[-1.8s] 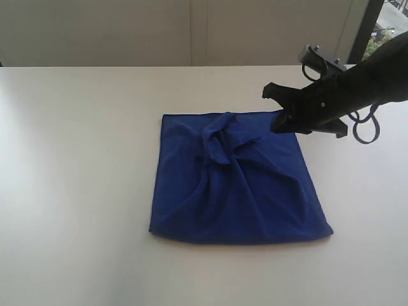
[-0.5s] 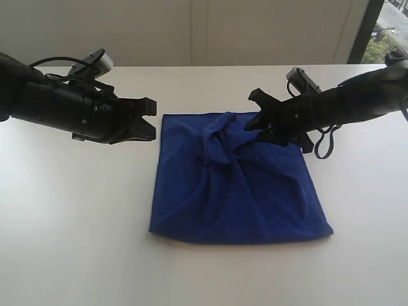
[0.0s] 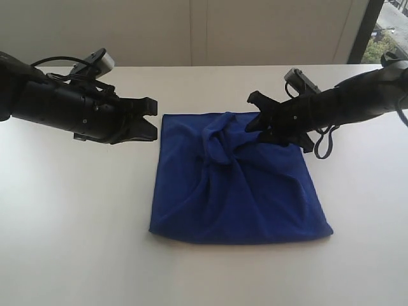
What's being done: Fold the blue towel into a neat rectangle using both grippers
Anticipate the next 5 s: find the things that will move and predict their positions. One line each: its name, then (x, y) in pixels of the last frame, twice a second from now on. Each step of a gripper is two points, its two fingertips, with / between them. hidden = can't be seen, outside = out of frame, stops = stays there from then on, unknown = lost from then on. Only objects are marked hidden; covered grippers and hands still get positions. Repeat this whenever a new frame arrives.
robot's left gripper: (154, 134)/(156, 133) (155, 134)/(156, 133) (156, 135)/(157, 134) (210, 158)/(211, 157) (209, 160)/(227, 149) (211, 162)/(229, 150) (211, 177)/(231, 167) (203, 171)/(222, 159) (213, 164)/(230, 151) (224, 172)/(241, 158) (217, 167)/(234, 153)
robot's right gripper: (244, 130)/(256, 140) (247, 137)/(252, 141) (249, 124)/(250, 124) (260, 115)/(261, 115) stops

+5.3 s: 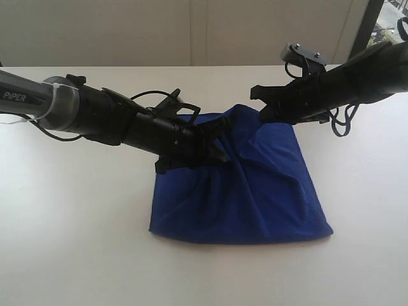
blue towel: (235, 179) (235, 179) (234, 169) (240, 161) (250, 156) (250, 162) (249, 171) (247, 184) (249, 182) (235, 175) (233, 164)
robot's left gripper: (223, 161)/(226, 158) (199, 163)/(201, 162) (146, 133)/(148, 132) (126, 97)/(128, 98) (100, 114)/(102, 115) (87, 122)/(89, 123) (98, 103)/(100, 103) (96, 142)/(98, 143) (121, 121)/(123, 122) (134, 97)/(136, 98) (143, 88)/(145, 88)
robot's right gripper: (261, 118)/(261, 118) (261, 119)/(262, 119) (283, 91)/(284, 91) (319, 59)/(320, 59) (378, 64)/(379, 63) (393, 107)/(394, 107) (393, 111)/(394, 111) (407, 95)/(407, 94) (362, 90)/(362, 90) (324, 91)/(325, 91) (311, 85)/(312, 85)

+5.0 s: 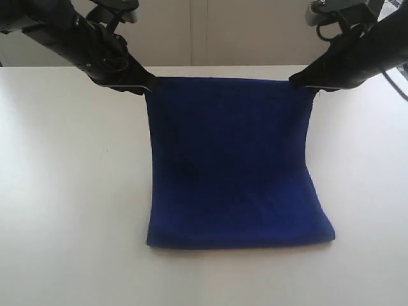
blue towel: (233, 164) (236, 156) (234, 166) (233, 168) (231, 167) (231, 166) (232, 168) (232, 168) (232, 168) stops
robot's left gripper: (143, 88)/(145, 88) (147, 77)/(148, 78) (155, 94)/(157, 94) (157, 102)/(159, 102) (159, 94)/(160, 94) (154, 102)/(162, 104) (147, 101)/(168, 105) (162, 83)/(164, 83) (175, 93)/(176, 92) (178, 115)/(180, 114) (169, 117)/(170, 117)
robot's right gripper: (311, 85)/(312, 85) (308, 62)/(308, 62) (299, 90)/(300, 90) (297, 94)/(297, 94) (296, 91)/(297, 91) (293, 99)/(298, 98) (289, 99)/(305, 96) (296, 84)/(296, 84) (288, 107)/(288, 107) (287, 109)/(287, 109) (285, 118)/(285, 118)

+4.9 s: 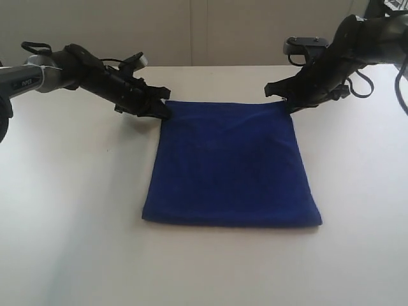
blue towel: (229, 167) (228, 167) (227, 166) (227, 166) (227, 166) (227, 166) (227, 167) (221, 170) (202, 178) (198, 181) (199, 182)
robot's left gripper: (170, 117)/(172, 117) (169, 117)/(170, 116) (147, 93)/(148, 92) (120, 117)/(122, 117) (149, 174)/(151, 174) (153, 197)/(155, 197) (156, 202)/(158, 202) (146, 213)/(148, 213) (119, 228)/(122, 229) (116, 226)/(118, 226) (115, 212)/(117, 212)
robot's right gripper: (287, 111)/(287, 111) (285, 123)/(286, 123) (297, 78)/(297, 78) (302, 122)/(302, 122) (296, 184)/(296, 184) (294, 204)/(294, 204) (303, 202)/(303, 202) (304, 211)/(304, 211) (283, 224)/(283, 224) (280, 227)/(280, 227) (282, 224)/(282, 224)

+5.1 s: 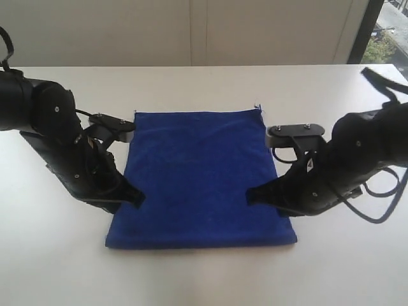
blue towel: (200, 182) (200, 182) (200, 182) (200, 182) (200, 182) (200, 182) (199, 182) (196, 186) (189, 198) (187, 193) (186, 176)
robot's left gripper: (115, 208)/(117, 208) (99, 209)/(100, 211) (114, 233)/(115, 244) (121, 222)/(117, 247) (118, 233)/(115, 258) (119, 233)/(117, 258) (119, 239)/(118, 251) (112, 244)/(112, 248) (83, 266)/(82, 270) (89, 207)/(90, 210) (97, 150)/(98, 153)
robot's right gripper: (281, 217)/(282, 217) (297, 208)/(297, 208) (293, 234)/(296, 220) (288, 256)/(286, 228) (286, 254)/(284, 225) (286, 259)/(284, 234) (285, 260)/(283, 241) (282, 244)/(282, 243) (293, 250)/(293, 248) (279, 190)/(279, 188) (260, 131)/(261, 130)

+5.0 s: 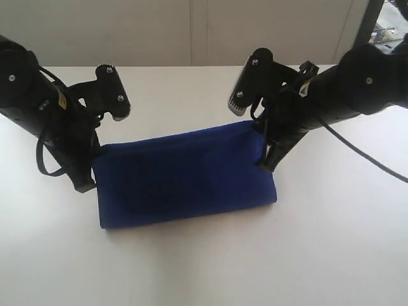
blue towel: (186, 175) (187, 166) (188, 166) (188, 168) (188, 169) (188, 169) (190, 168) (194, 166) stops
robot's left gripper: (96, 150)/(98, 153) (104, 129)/(106, 132) (115, 136)/(117, 139) (111, 123)/(124, 148) (89, 127)/(91, 128) (93, 156)/(95, 156) (111, 163)/(113, 162) (134, 155)/(136, 155) (105, 159)/(107, 159) (130, 142)/(132, 141) (138, 154)/(140, 153)
robot's right gripper: (258, 129)/(258, 128) (252, 122)/(253, 121) (253, 122)/(253, 121) (244, 123)/(258, 103) (266, 112)/(266, 112) (276, 155)/(277, 155) (279, 176)/(280, 176) (279, 178)/(279, 178) (281, 165)/(281, 165) (260, 159)/(260, 159) (259, 170)/(259, 170)

